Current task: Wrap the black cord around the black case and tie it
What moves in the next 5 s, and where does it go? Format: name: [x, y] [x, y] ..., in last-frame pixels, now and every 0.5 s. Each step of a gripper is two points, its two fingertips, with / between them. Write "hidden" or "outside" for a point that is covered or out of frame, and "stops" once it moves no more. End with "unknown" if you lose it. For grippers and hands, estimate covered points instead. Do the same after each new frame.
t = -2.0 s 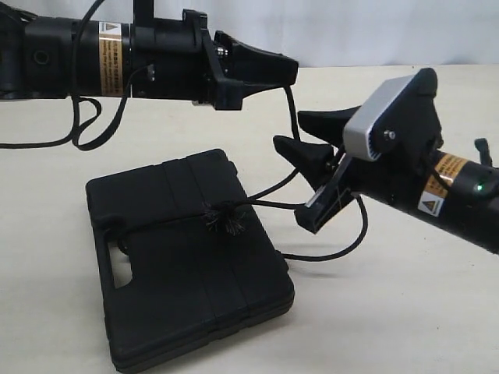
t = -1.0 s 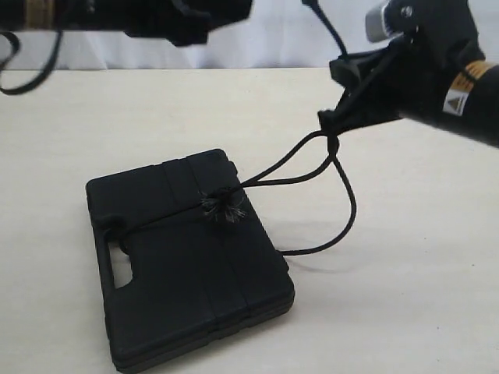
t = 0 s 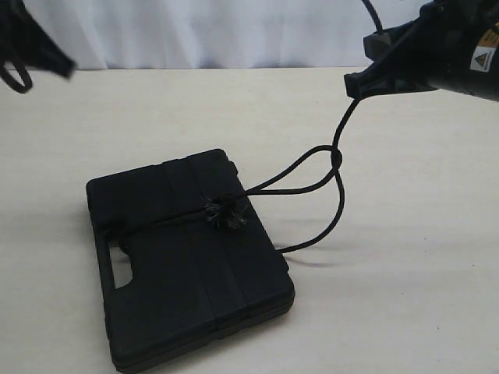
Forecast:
black plastic case: [189, 258] [189, 258] [189, 258] [165, 246] [125, 227] [97, 210] [119, 198] [141, 186] [161, 178] [177, 178] [193, 178]
black cord: [290, 191] [292, 193] [294, 195] [286, 191] [271, 182] [261, 175] [273, 172] [285, 170] [293, 169] [295, 171] [298, 173]
robot's left gripper: [23, 43]/[23, 43] [49, 223]/[82, 231] [84, 260]/[127, 262] [107, 250]/[122, 250] [47, 216]/[60, 214] [24, 184]/[37, 182] [56, 158]/[68, 156] [85, 167]/[96, 165] [122, 160]/[132, 158] [124, 160]/[150, 160] [104, 121]/[104, 121]
robot's right gripper: [369, 45]/[373, 44] [371, 52]/[375, 51] [374, 64]/[378, 62] [379, 64]/[382, 63] [447, 51]/[452, 50] outside [484, 124]/[487, 124] outside outside [497, 144]/outside [483, 104]/[487, 103]

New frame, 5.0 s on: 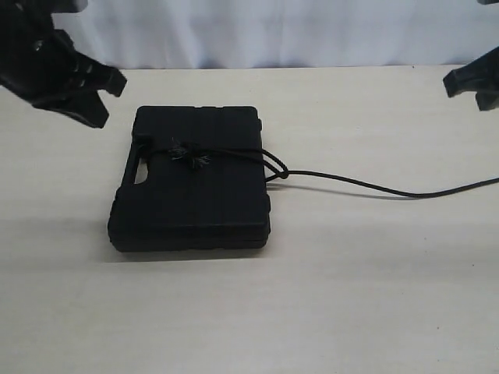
robot's left gripper: [104, 121]/[104, 121] outside outside outside outside outside outside outside outside outside outside
robot's right gripper: [483, 104]/[487, 103] outside outside outside outside outside outside outside outside outside outside

